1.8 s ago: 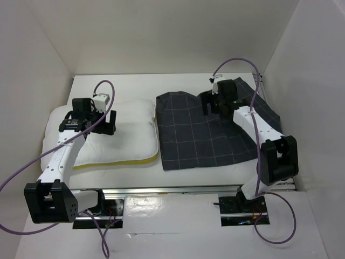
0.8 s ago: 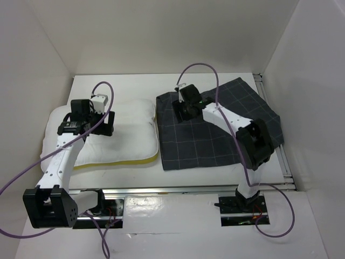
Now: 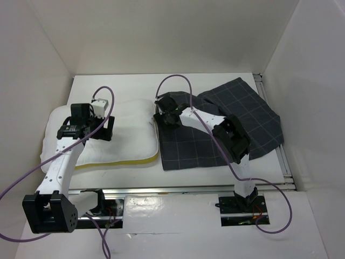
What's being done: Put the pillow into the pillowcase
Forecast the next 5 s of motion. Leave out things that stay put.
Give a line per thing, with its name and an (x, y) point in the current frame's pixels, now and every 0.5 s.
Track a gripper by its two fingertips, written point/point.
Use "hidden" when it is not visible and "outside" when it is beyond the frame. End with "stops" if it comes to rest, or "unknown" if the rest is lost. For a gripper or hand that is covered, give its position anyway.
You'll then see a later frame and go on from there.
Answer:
robot's right gripper: (162, 132)/(172, 128) (159, 131)/(167, 127) (162, 131)/(168, 128) (166, 128)/(171, 126) (165, 129)/(167, 128) (170, 123)/(170, 123) (173, 123)/(173, 123) (172, 127)/(172, 127) (171, 127)/(171, 127) (181, 118)/(181, 118) (183, 127)/(186, 127)

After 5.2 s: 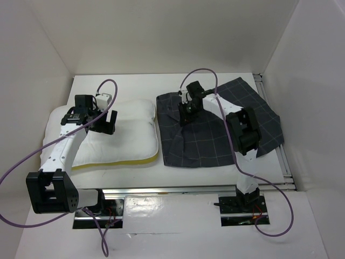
white pillow with yellow edge: (100, 134) (100, 134) (100, 134) (100, 134) (100, 134) (100, 134) (100, 134) (102, 133) (104, 132) (104, 135) (114, 142)
robot's left gripper: (96, 125)/(114, 129) (96, 125)/(114, 129) (96, 125)/(114, 129) (102, 125)/(119, 130) (117, 120)/(128, 133) (116, 114)/(124, 130) (125, 121)/(131, 136) (127, 124)/(132, 139) (132, 126)/(132, 126) (127, 132)/(127, 132) (137, 142)/(137, 142)
robot's right gripper: (181, 125)/(184, 124) (176, 126)/(180, 125) (173, 129)/(175, 128) (185, 121)/(185, 121) (186, 115)/(186, 115) (186, 120)/(186, 120) (188, 115)/(188, 115) (188, 114)/(188, 114) (189, 113)/(189, 113) (189, 111)/(189, 111) (189, 107)/(189, 107)

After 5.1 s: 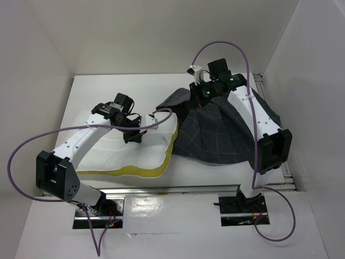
white pillow with yellow edge: (118, 144) (124, 137) (125, 129) (126, 121) (129, 118) (135, 121) (134, 128) (131, 139) (130, 143) stops
robot's left gripper: (141, 141)/(141, 141) (152, 130)/(152, 130) (152, 115)/(152, 115) (152, 114)/(152, 114) (155, 111)/(155, 111) (158, 118)/(158, 118) (159, 122)/(159, 122) (156, 125)/(156, 125) (153, 123)/(160, 124) (137, 113)/(150, 118) (127, 134)/(135, 153)
robot's right gripper: (188, 107)/(188, 107) (190, 116)/(190, 116) (190, 127)/(190, 127) (180, 135)/(180, 135) (171, 128)/(171, 128) (170, 126)/(170, 126) (168, 128)/(168, 128) (163, 122)/(163, 122) (158, 130)/(163, 126) (190, 110)/(198, 104) (194, 132)/(202, 126)

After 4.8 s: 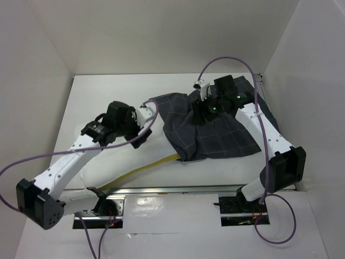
white pillow with yellow edge: (130, 144) (130, 144) (130, 144) (132, 135) (142, 124) (147, 115) (148, 114) stops
dark checked pillowcase: (219, 121) (220, 121) (220, 121) (222, 116) (227, 111) (229, 107) stops
robot's left gripper: (134, 125)/(145, 140) (127, 149)/(130, 169) (129, 157)/(131, 176) (133, 145)/(136, 163) (145, 140)/(146, 140) (150, 124)/(150, 124) (149, 124)/(149, 124) (149, 124)/(149, 124) (149, 124)/(150, 124) (150, 124)/(150, 125) (155, 122)/(155, 123)
robot's right gripper: (192, 123)/(200, 117) (194, 132)/(202, 126) (194, 133)/(202, 127) (192, 132)/(200, 126) (186, 131)/(193, 124) (196, 131)/(202, 127) (200, 123)/(205, 120) (193, 122)/(198, 119) (194, 120)/(199, 117) (194, 118)/(194, 118) (171, 115)/(171, 115)

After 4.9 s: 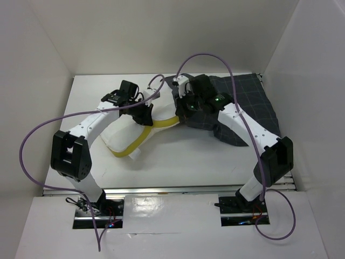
white pillow with yellow edge: (149, 115) (152, 110) (152, 107) (152, 107) (148, 121) (141, 136) (139, 139) (139, 139) (137, 145) (136, 146) (136, 150)
dark checked pillowcase: (228, 107) (227, 108) (223, 109) (221, 111) (216, 118) (214, 123) (215, 124) (215, 124) (215, 126) stops
robot's left gripper: (152, 123)/(152, 124) (159, 116)/(160, 116) (160, 113)/(161, 113) (159, 113)/(159, 113) (152, 127)/(152, 128) (142, 142)/(148, 150) (116, 106)/(132, 113) (116, 107)/(130, 109) (124, 119)/(132, 120) (120, 121)/(126, 120) (120, 130)/(125, 130)
robot's right gripper: (176, 113)/(176, 113) (165, 118)/(165, 118) (158, 118)/(158, 118) (155, 121)/(155, 121) (162, 110)/(173, 99) (173, 96)/(185, 90) (164, 105)/(173, 98) (160, 109)/(169, 101) (161, 109)/(169, 102) (161, 111)/(168, 105) (160, 112)/(168, 105)

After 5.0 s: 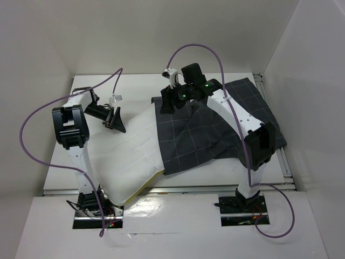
white pillow with yellow edge: (136, 151) (137, 150) (135, 133) (140, 130) (144, 128) (146, 128) (146, 127) (149, 117) (152, 112) (152, 116) (146, 118)
dark checked pillowcase: (215, 128) (216, 128) (214, 121) (217, 121) (219, 121) (220, 121) (219, 118) (210, 108) (203, 101) (200, 100) (194, 100)
robot's left gripper: (121, 131)/(126, 131) (127, 131)/(127, 131) (122, 108)/(122, 108) (131, 109)/(131, 109) (136, 106)/(136, 106) (139, 105)/(139, 105) (139, 106)/(139, 106) (145, 96)/(145, 96) (150, 92)/(150, 92) (150, 95)/(150, 95) (118, 85)/(135, 91)
robot's right gripper: (160, 112)/(168, 106) (160, 112)/(169, 105) (167, 100)/(180, 94) (174, 72)/(188, 67) (172, 79)/(185, 74) (182, 79)/(182, 79) (162, 85)/(162, 85) (146, 83)/(146, 83) (146, 80)/(146, 80) (153, 73)/(161, 73) (177, 72)/(187, 69)

